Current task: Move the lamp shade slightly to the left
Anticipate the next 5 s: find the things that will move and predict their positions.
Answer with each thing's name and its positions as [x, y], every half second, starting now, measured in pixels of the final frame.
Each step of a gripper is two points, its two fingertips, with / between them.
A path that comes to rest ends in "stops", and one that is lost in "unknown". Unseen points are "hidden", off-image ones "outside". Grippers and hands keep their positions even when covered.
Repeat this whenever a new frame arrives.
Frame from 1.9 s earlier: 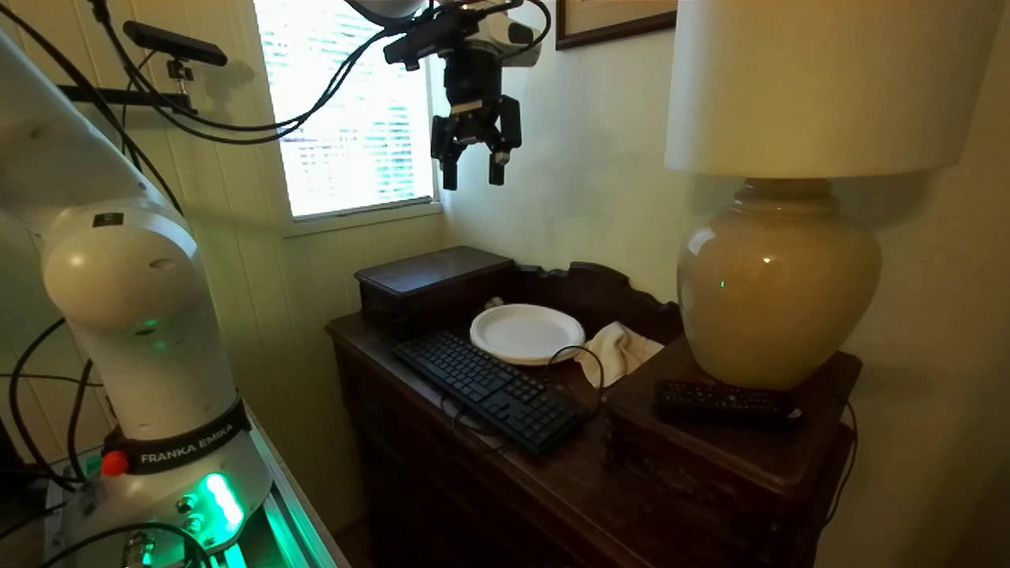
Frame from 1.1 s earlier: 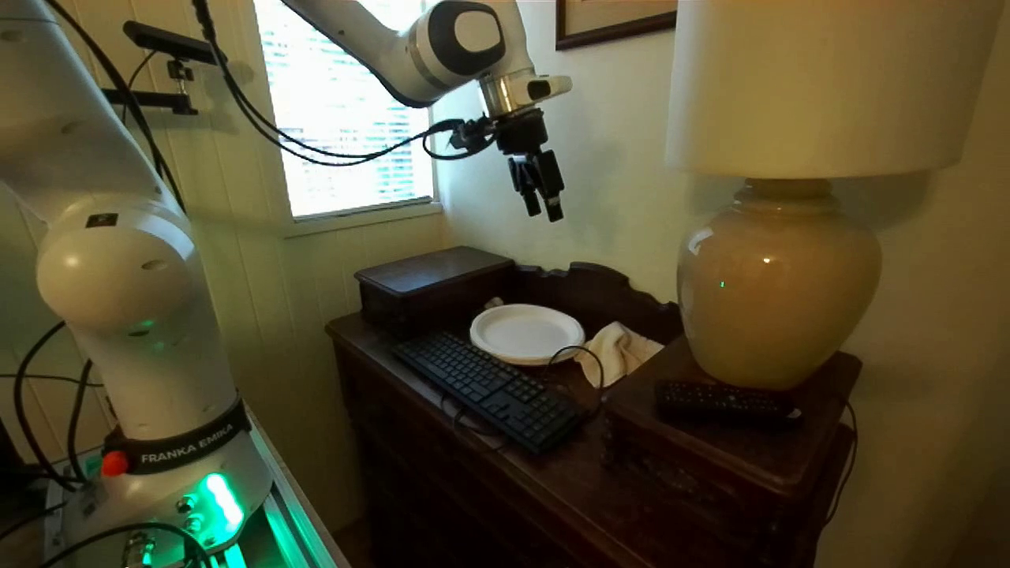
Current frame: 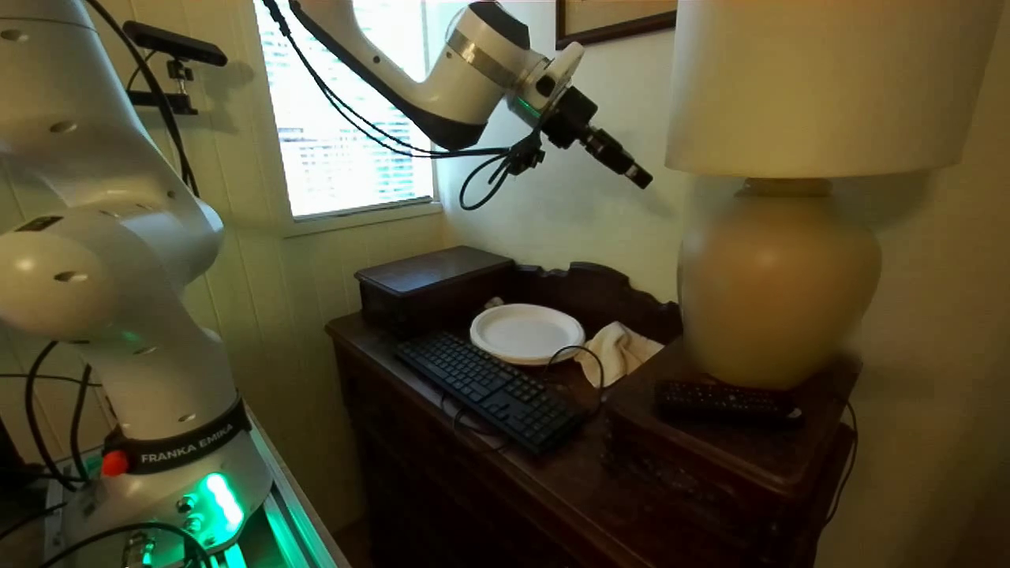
gripper: [648, 183]/[648, 183] [648, 191]/[648, 191] [657, 190]/[657, 190] [673, 181]/[673, 181] [672, 169]/[672, 169] [670, 165]/[670, 165] [669, 161]/[669, 161] [668, 159]/[668, 159] [669, 165]/[669, 165] [665, 177]/[665, 177] [660, 197]/[660, 197]

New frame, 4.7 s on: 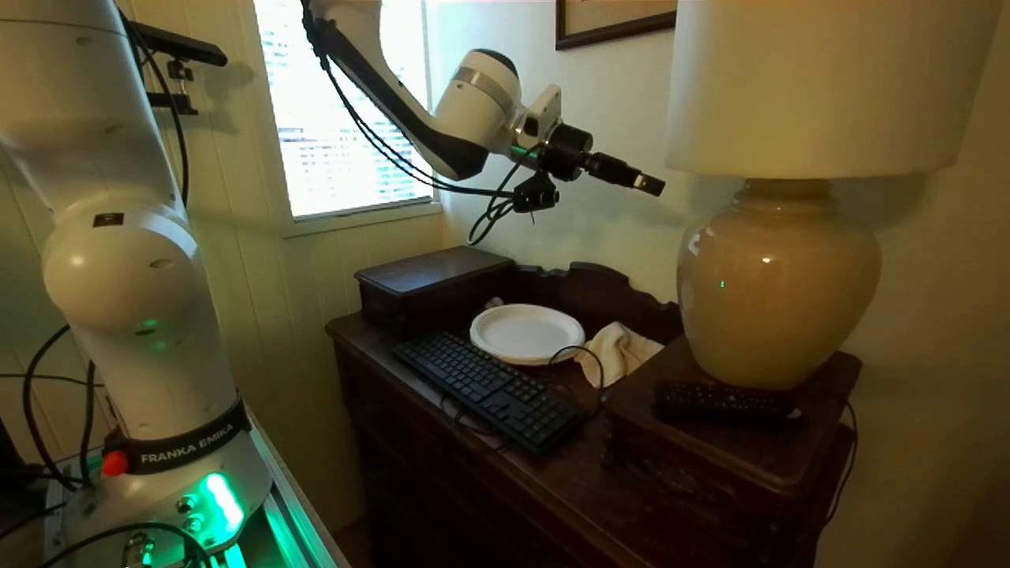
gripper: [662, 187]/[662, 187] [662, 191]/[662, 191] [660, 170]/[660, 170] [659, 168]/[659, 168] [655, 182]/[655, 182] [665, 174]/[665, 174] [666, 172]/[666, 172] [661, 166]/[661, 166] stops

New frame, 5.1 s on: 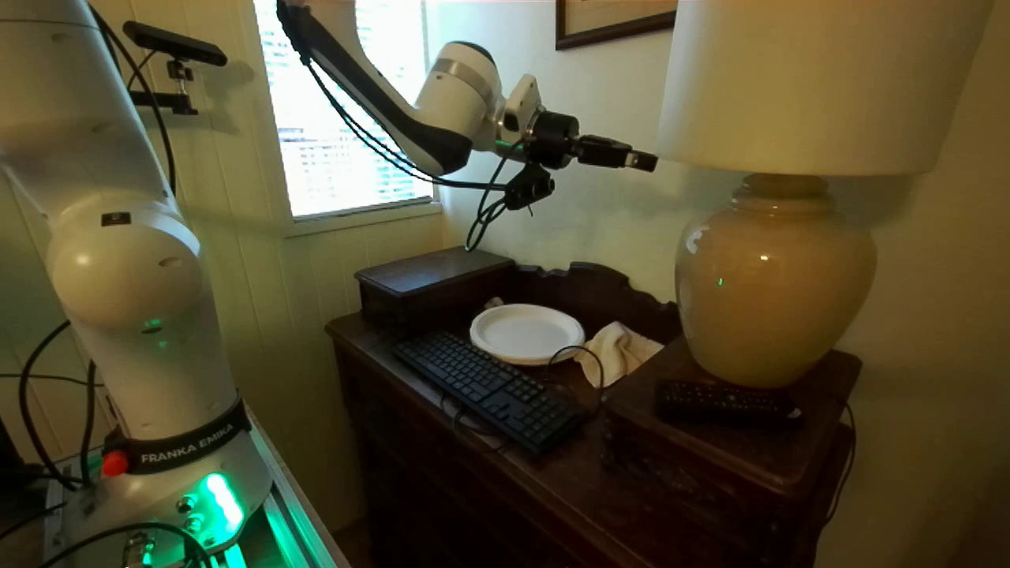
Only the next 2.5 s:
gripper: [655, 162]/[655, 162] [657, 166]/[657, 165] [658, 169]/[658, 169] [655, 177]/[655, 177] [625, 187]/[625, 186] [581, 153]/[578, 152]

